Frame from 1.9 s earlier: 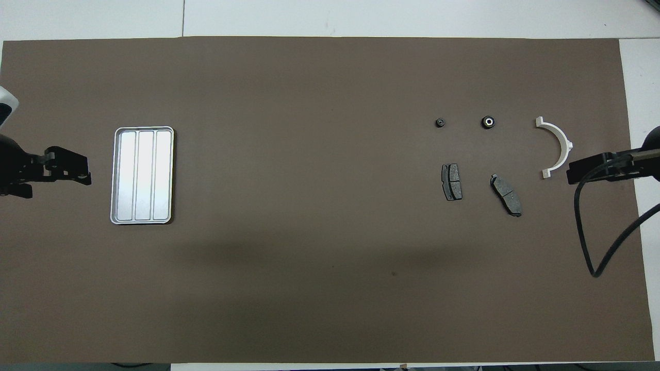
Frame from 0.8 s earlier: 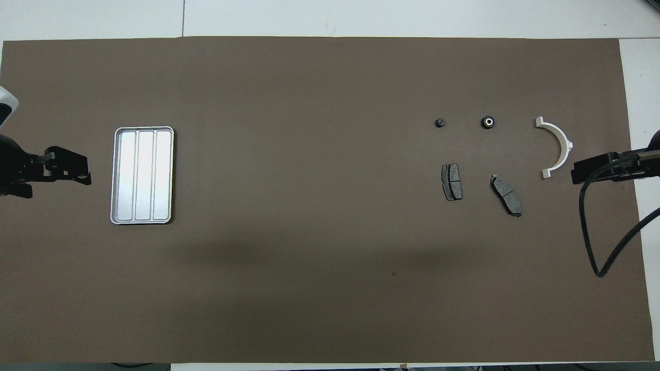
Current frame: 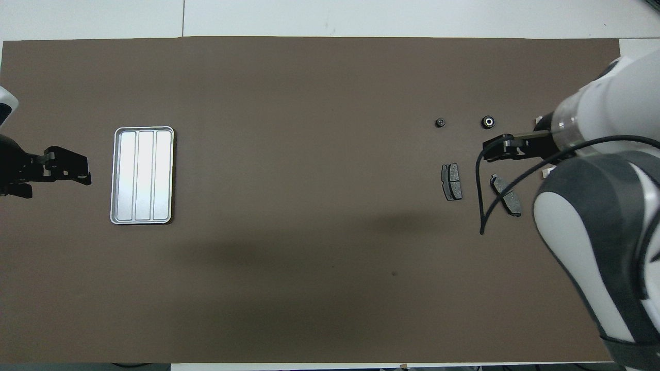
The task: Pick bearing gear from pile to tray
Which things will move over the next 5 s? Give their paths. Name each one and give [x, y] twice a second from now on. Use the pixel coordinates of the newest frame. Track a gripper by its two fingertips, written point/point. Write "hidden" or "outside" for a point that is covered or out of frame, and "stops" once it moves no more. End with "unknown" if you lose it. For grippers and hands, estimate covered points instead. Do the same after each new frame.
robot's right gripper: [543, 154]/[491, 156] [478, 137]/[438, 135] [462, 130]/[426, 129] [462, 125]/[426, 123] [460, 121]/[426, 117] [458, 123]/[426, 119] [454, 125]/[428, 121] [446, 124]/[437, 122] [450, 128]/[441, 127] [460, 133]/[449, 131] [336, 168]/[326, 161]

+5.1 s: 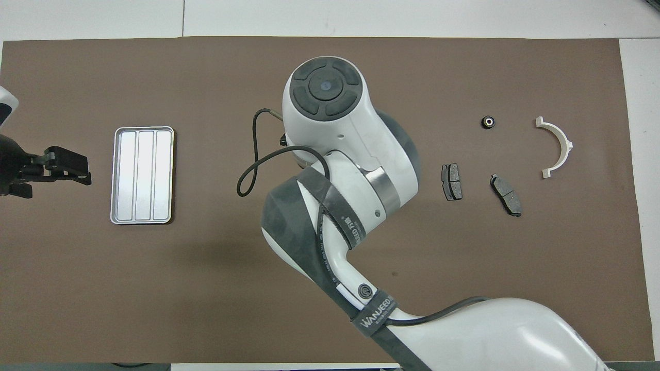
robot's left gripper: [84, 178]/[28, 191] [84, 178]/[28, 191] [84, 178]/[28, 191] [84, 178]/[28, 191] [84, 178]/[28, 191] [85, 178]/[28, 191] [128, 171]/[75, 188] [239, 162]/[198, 178] [294, 161]/[261, 177] [297, 174]/[271, 187] [296, 180]/[272, 191]
robot's right gripper: [321, 171]/[312, 164] [287, 191]/[280, 185] [289, 191]/[282, 185] [290, 191]/[283, 186] [310, 197]/[287, 177] [363, 151]/[326, 134] [470, 112]/[427, 109] [518, 117]/[479, 118] [513, 126]/[477, 125] [507, 128]/[472, 124] [506, 126]/[473, 123]

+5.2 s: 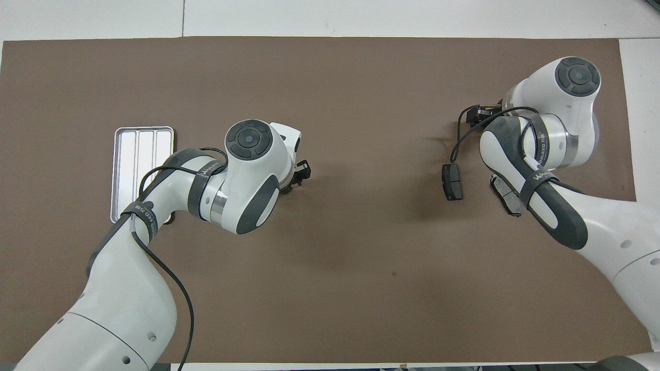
small black bearing gear: hidden hidden hidden [168, 182] [149, 194] [138, 198] [141, 199] [141, 199] [141, 199] hidden hidden
robot's left gripper: [296, 180]/[273, 191] [292, 183]/[277, 191] [256, 179]/[247, 182] [146, 177]/[137, 178] [145, 193]/[136, 193] [138, 197]/[129, 196] [140, 197]/[131, 197] [146, 198]/[131, 198] [158, 180]/[121, 184] [243, 173]/[207, 187] [286, 173]/[253, 190]
robot's right gripper: [502, 125]/[477, 122] [497, 124]/[484, 122] [500, 129]/[487, 128] [516, 130]/[499, 129] [409, 167]/[392, 159] [322, 188]/[308, 179] [299, 196]/[288, 188] [302, 192]/[292, 184] [324, 183]/[298, 160] [355, 158]/[325, 137] [420, 131]/[383, 119]

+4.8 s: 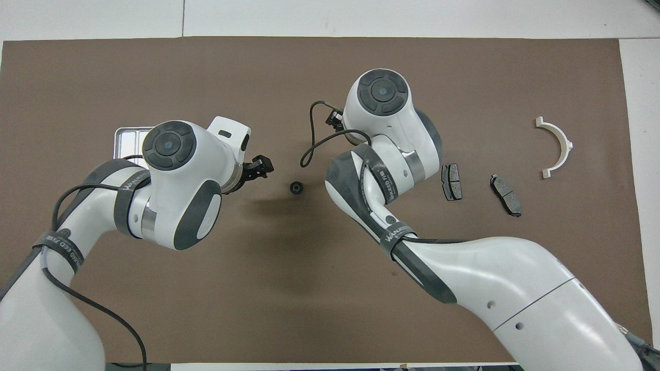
black bearing gear with silver centre: [296, 188] [296, 188] hidden hidden hidden hidden hidden hidden hidden [158, 164] [151, 164]
robot's left gripper: [267, 172]/[233, 188] [309, 176]/[278, 193] [309, 181]/[282, 196] [306, 179]/[281, 192] [304, 179]/[282, 191] [303, 179]/[284, 190] [302, 179]/[283, 190] [292, 181]/[281, 188] [238, 168]/[225, 174] [153, 154]/[140, 158] [148, 154]/[135, 157]
robot's right gripper: [387, 143]/[353, 126] [456, 125]/[416, 120] [537, 132]/[489, 137] [610, 167]/[552, 174] [618, 174]/[560, 177] [616, 173]/[559, 176] [618, 160]/[561, 163] [623, 160]/[564, 163] [623, 160]/[564, 163] [623, 160]/[564, 163] [617, 160]/[558, 164]

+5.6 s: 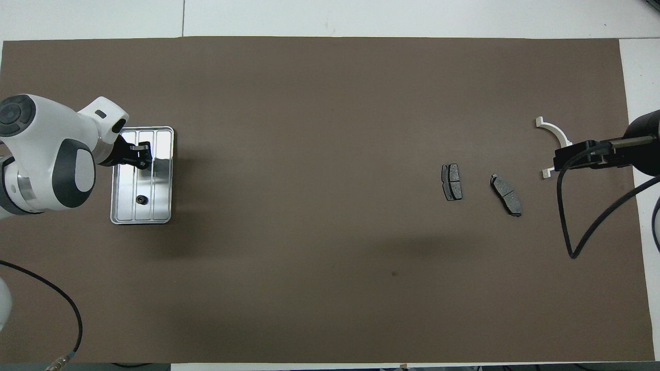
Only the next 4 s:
robot's left gripper: [146, 157]/[133, 160] [148, 159]/[135, 162] [145, 154]/[109, 160] [83, 172]/[35, 182] [82, 180]/[30, 190] [77, 162]/[25, 171] [75, 158]/[22, 167] [73, 159]/[19, 167] [70, 164]/[15, 172]

